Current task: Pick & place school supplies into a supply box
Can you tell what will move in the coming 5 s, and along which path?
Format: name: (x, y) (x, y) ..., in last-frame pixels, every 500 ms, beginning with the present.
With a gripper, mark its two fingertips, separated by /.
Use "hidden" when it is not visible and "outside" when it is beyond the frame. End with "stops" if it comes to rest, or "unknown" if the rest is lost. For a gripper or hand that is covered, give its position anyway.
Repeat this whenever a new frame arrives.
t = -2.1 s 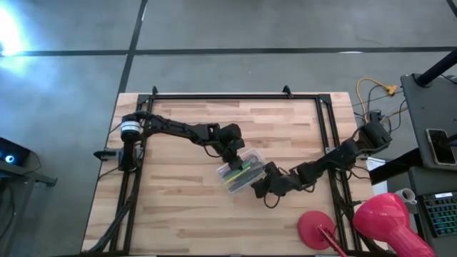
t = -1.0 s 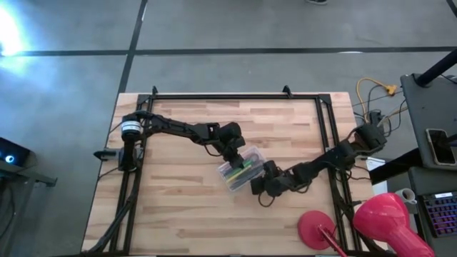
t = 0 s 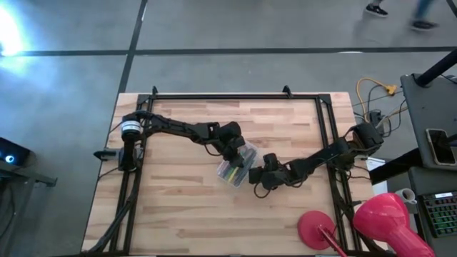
robot's left gripper: (242, 167)/(243, 168) (242, 164)/(243, 165) (247, 157)/(248, 158) (244, 160)/(245, 161) (244, 160)/(245, 161) (245, 160)/(246, 161) (245, 160)/(245, 161) (244, 148)/(245, 149) (232, 139)/(232, 140) (224, 166)/(223, 167) (191, 151)/(190, 152)
robot's right gripper: (252, 170)/(254, 170) (255, 173)/(257, 173) (254, 167)/(256, 167) (254, 161)/(256, 160) (256, 161)/(258, 161) (255, 157)/(257, 157) (256, 158)/(258, 158) (259, 152)/(260, 151) (275, 145)/(275, 143) (279, 167)/(277, 165) (290, 153)/(289, 151)

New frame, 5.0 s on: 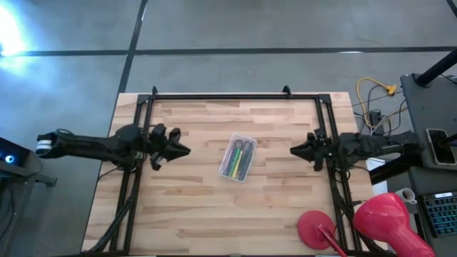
robot's left gripper: (191, 151)/(190, 152) (172, 153)/(171, 155) (177, 157)/(176, 159) (180, 159)/(179, 161) (180, 157)/(179, 159) (180, 155)/(180, 156) (181, 154)/(180, 155) (182, 155)/(181, 156) (184, 157)/(184, 158) (186, 159)/(186, 160) (186, 162)/(186, 163)
robot's right gripper: (290, 153)/(289, 151) (297, 153)/(297, 151) (298, 154)/(297, 152) (292, 159)/(292, 157) (288, 157)/(288, 156) (290, 151)/(289, 149) (290, 135)/(291, 134) stops

